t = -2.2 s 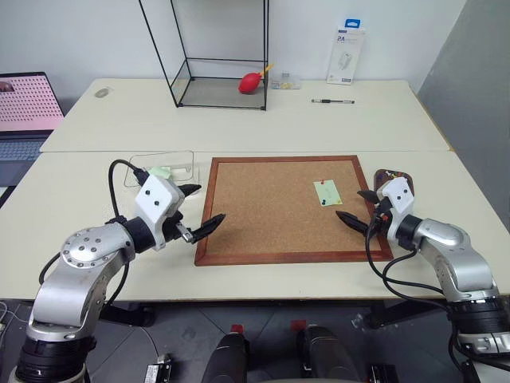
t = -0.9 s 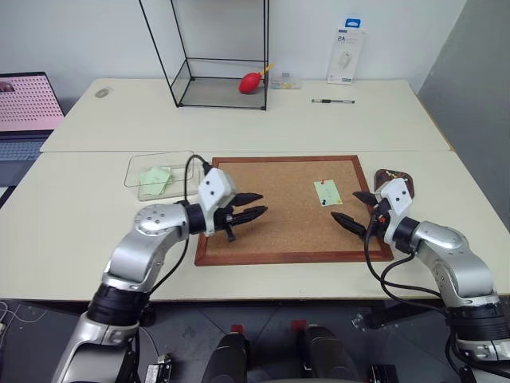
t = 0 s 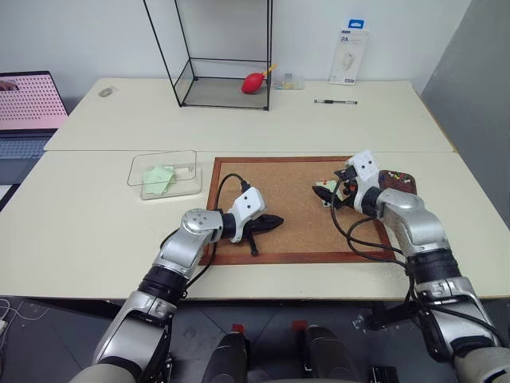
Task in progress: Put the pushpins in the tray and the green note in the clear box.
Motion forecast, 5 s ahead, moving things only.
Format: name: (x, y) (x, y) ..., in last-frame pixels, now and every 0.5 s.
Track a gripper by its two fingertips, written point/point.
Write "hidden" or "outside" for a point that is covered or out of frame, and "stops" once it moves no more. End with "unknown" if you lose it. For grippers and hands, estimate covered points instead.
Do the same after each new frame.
red pushpin: (324, 183) (323, 183) (322, 183) (324, 179) (350, 166) hidden hidden hidden hidden hidden hidden
yellow pushpin: hidden hidden hidden hidden (338, 200) (338, 200) (338, 200) (338, 200) (338, 200) (348, 194) (358, 187)
right gripper: (334, 172)/(312, 187) (328, 176)/(316, 184) (323, 180)/(320, 183) (324, 175)/(323, 178) (349, 163)/(348, 166) (381, 169)/(376, 173) (391, 176)/(382, 183) (375, 178)/(360, 187) (346, 191)/(335, 199) (353, 187)/(346, 193) (360, 182)/(356, 186)

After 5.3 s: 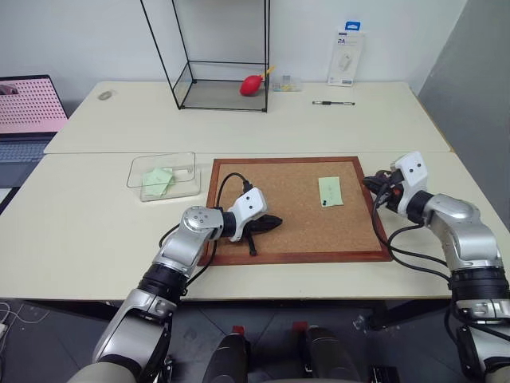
yellow pushpin: (364, 183) (391, 183) (399, 187) hidden (399, 187) stops
blue pushpin: (324, 203) (324, 203) (324, 203) (324, 203) (324, 203) (324, 203) (324, 203) (324, 203) (324, 203) (324, 201) (315, 191)
left gripper: (282, 219)/(282, 222) (282, 219)/(282, 222) (282, 219)/(282, 222) (282, 219)/(282, 222) (282, 219)/(282, 222) (282, 219)/(282, 222) (282, 219)/(282, 222) (282, 219)/(282, 222) (282, 219)/(282, 222) (283, 219)/(283, 222) (270, 199)/(273, 204)
right gripper: (364, 180)/(363, 182) (391, 180)/(389, 183) (400, 176)/(387, 185) (365, 177)/(352, 188) (331, 195)/(320, 207) (325, 193)/(318, 200) (318, 191)/(316, 193) (321, 193)/(318, 197) (324, 199)/(319, 204) (323, 198)/(321, 200) (314, 188)/(312, 191)

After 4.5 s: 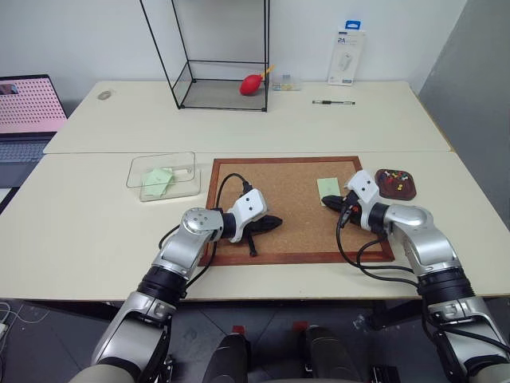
blue pushpin: (324, 201) (315, 191) (351, 179) hidden hidden hidden hidden hidden (394, 179) stops
green note: (329, 191) (328, 188) (328, 188) (328, 188) (328, 188) (328, 188) (328, 187) (328, 187) (328, 187) (324, 191) (320, 178)
left gripper: (283, 219)/(283, 222) (270, 199)/(273, 204) (270, 174)/(280, 192) (272, 175)/(287, 207) (273, 184)/(287, 216) (273, 184)/(286, 217) (271, 187)/(284, 219) (269, 190)/(282, 223) (267, 194)/(280, 225) (265, 183)/(282, 209) (270, 172)/(286, 199)
right gripper: (323, 198)/(321, 200) (314, 188)/(312, 191) (351, 176)/(350, 179) (390, 176)/(387, 179) (395, 176)/(387, 182) (396, 173)/(382, 184) (376, 178)/(364, 189) (352, 184)/(344, 194) (331, 191)/(328, 198) (324, 198)/(322, 200) (322, 187)/(321, 189)

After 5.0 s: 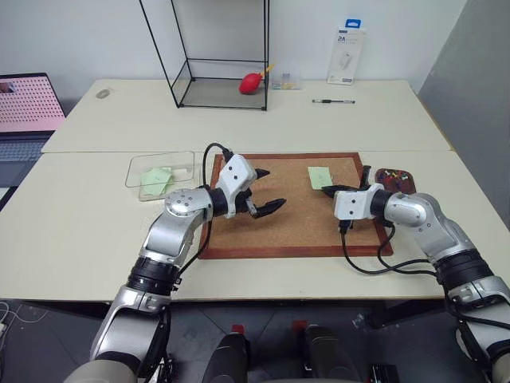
green note: (320, 178) (313, 173) (298, 180) (290, 185) (289, 192) (286, 192) (242, 176) (160, 154) (144, 138) (162, 177) (175, 177)
left gripper: (270, 172)/(286, 199) (282, 168)/(300, 193) (290, 162)/(296, 195) (298, 171)/(300, 193) (297, 191)/(297, 195) (288, 192)/(288, 196) (244, 179)/(244, 183) (163, 160)/(165, 164) (149, 148)/(151, 152) (142, 157)/(154, 163) (148, 133)/(175, 146)
right gripper: (322, 187)/(321, 189) (315, 184)/(314, 186) (302, 189)/(301, 192) (297, 190)/(297, 194) (297, 190)/(296, 196) (297, 187)/(293, 206) (300, 169)/(293, 208) (284, 160)/(276, 199) (279, 157)/(270, 195) (277, 154)/(269, 193) (290, 152)/(277, 188)

